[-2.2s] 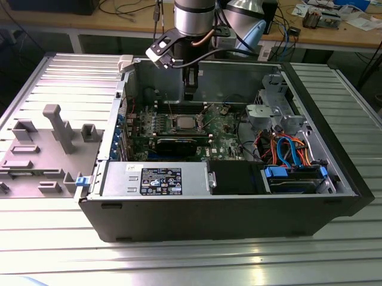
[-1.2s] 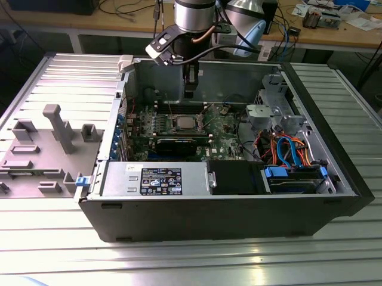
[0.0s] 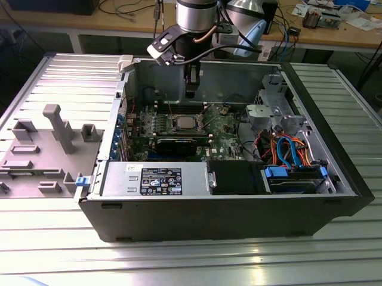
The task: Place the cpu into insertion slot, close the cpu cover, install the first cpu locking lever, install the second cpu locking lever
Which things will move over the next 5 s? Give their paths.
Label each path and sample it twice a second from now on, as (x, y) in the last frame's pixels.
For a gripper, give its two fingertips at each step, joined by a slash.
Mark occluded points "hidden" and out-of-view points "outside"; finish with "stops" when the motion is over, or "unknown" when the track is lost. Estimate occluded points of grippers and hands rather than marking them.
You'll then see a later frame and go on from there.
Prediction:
gripper: (189, 97)/(189, 97) (190, 97)/(190, 97) (190, 97)/(190, 97) (191, 97)/(191, 97) (192, 97)/(192, 97) (194, 98)/(194, 97) stops

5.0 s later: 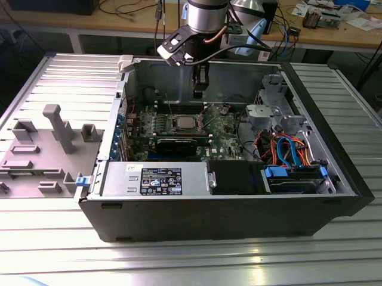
gripper: (197, 98)/(197, 98) (198, 98)/(198, 98) (203, 99)/(203, 98) (208, 100)/(208, 100) (208, 100)/(208, 100) (209, 101)/(209, 100) (216, 102)/(216, 102) (223, 104)/(223, 104) (223, 107)/(223, 107) (223, 111)/(223, 111) (219, 113)/(219, 113)

